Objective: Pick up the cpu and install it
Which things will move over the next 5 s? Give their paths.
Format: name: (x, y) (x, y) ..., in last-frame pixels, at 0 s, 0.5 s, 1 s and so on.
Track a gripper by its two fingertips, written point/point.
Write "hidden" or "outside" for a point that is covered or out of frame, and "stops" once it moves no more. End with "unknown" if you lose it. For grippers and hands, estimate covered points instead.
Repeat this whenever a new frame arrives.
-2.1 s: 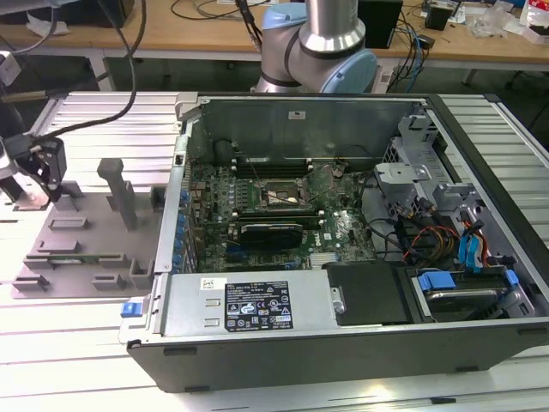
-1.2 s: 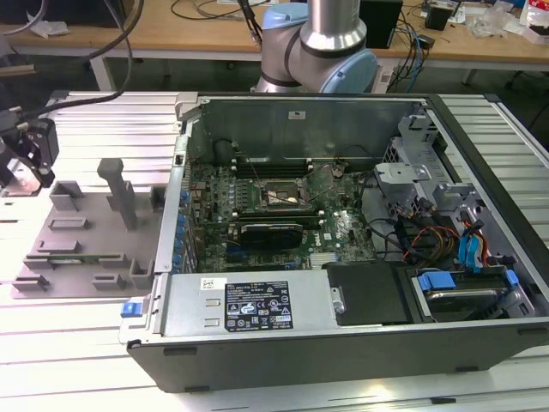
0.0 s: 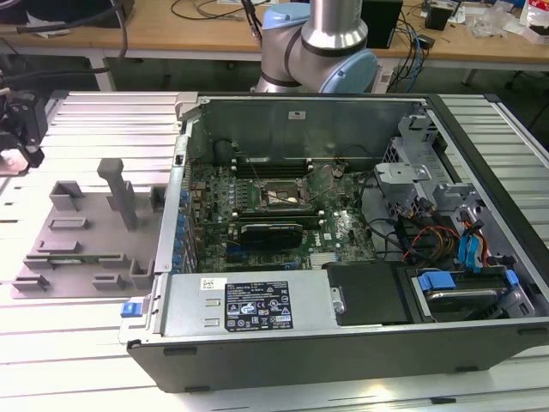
square silver CPU chip: (9, 165) (5, 158) (2, 148) (0, 137) (0, 136) (13, 136) (26, 136) (39, 136) (54, 136) (70, 136) (86, 136)
gripper: (42, 169)/(7, 170) (40, 165)/(4, 165) (35, 156)/outside (29, 145)/outside (33, 144)/outside (48, 144)/(11, 144) (62, 144)/(24, 144) (73, 143)/(36, 144) (82, 143)/(45, 143) (94, 143)/(58, 143) (114, 143)/(77, 143)

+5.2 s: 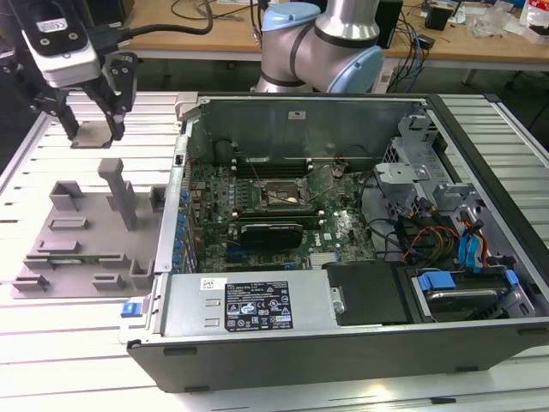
square silver CPU chip: (93, 136) (104, 135) (119, 135) (136, 135) (152, 134) (173, 134) (197, 134) (208, 134) (233, 134) (253, 134) (275, 134)
gripper: (120, 143)/(84, 143) (135, 142)/(98, 143) (148, 142)/(112, 142) (162, 142)/(126, 142) (176, 142)/(141, 142) (195, 141)/(160, 142) (215, 141)/(180, 141) (230, 141)/(196, 141) (251, 140)/(217, 140) (270, 140)/(236, 140) (293, 139)/(259, 140)

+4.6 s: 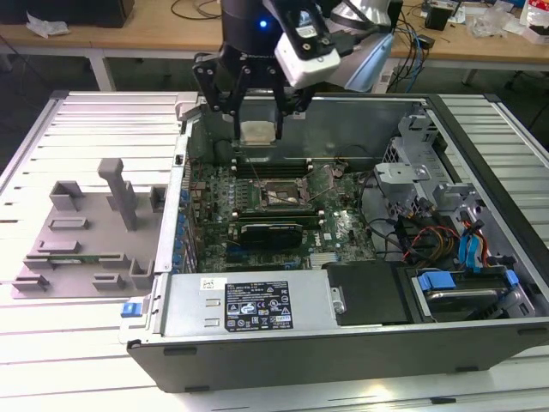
square silver CPU chip: (257, 134) (279, 134) (302, 134) (325, 134) (346, 134) (336, 138) (327, 142) (317, 145) (309, 144) (300, 144) (293, 150)
gripper: (275, 140)/(241, 140) (295, 139)/(261, 140) (316, 139)/(282, 139) (343, 139)/(311, 139) (358, 138)/(325, 139) (351, 142)/(318, 143) (336, 150)/(304, 151) (330, 149)/(300, 150) (323, 143)/(294, 144) (311, 148)/(283, 148) (303, 155)/(275, 155)

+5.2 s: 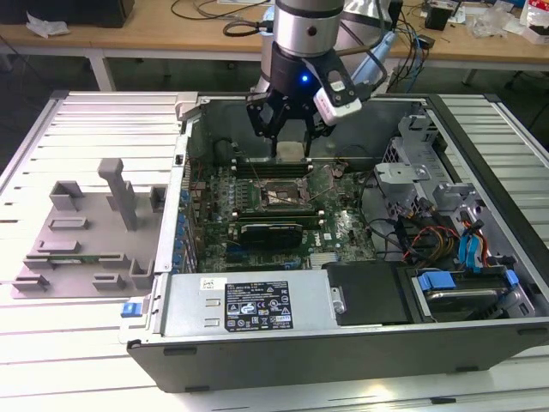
square silver CPU chip: (290, 152) (289, 154) (288, 157) (287, 159) stops
gripper: (301, 157)/(274, 157) (298, 162)/(272, 163) (298, 163)/(272, 163) (298, 163)/(272, 163) (298, 163)/(272, 163) (299, 164)/(272, 162) (300, 166)/(273, 161) (300, 167)/(274, 160) (300, 169)/(276, 159) stops

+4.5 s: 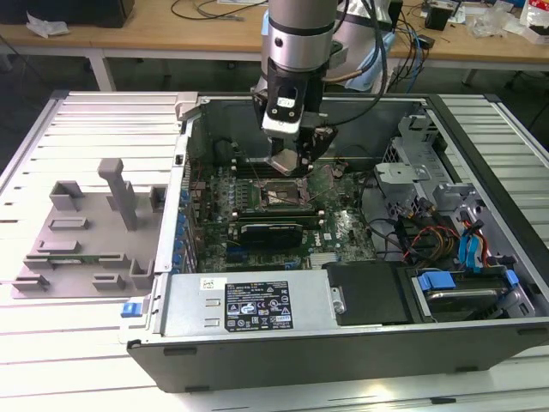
square silver CPU chip: (285, 162) (285, 162) (285, 162) (285, 163) (285, 163) (285, 165) (285, 168) (284, 172) stops
gripper: (299, 171)/(278, 158) (298, 173)/(280, 158) (297, 174)/(282, 157) (295, 175)/(284, 158) (293, 177)/(287, 158) (292, 177)/(288, 158) (292, 181)/(288, 162) (291, 186)/(287, 167) stops

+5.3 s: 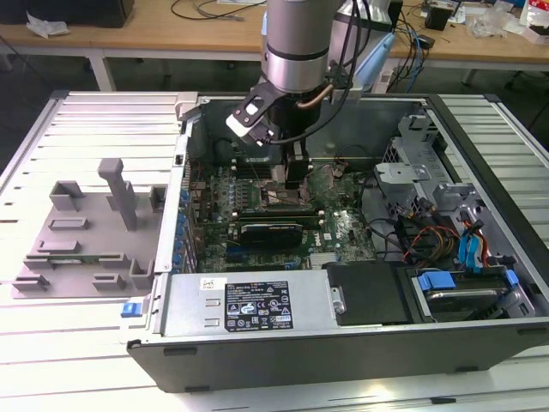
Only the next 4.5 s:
square silver CPU chip: (284, 175) (283, 180) (283, 185) (282, 189) stops
gripper: (290, 189)/(287, 170) (289, 193)/(286, 175) (288, 198)/(285, 180) (286, 202)/(283, 184) stops

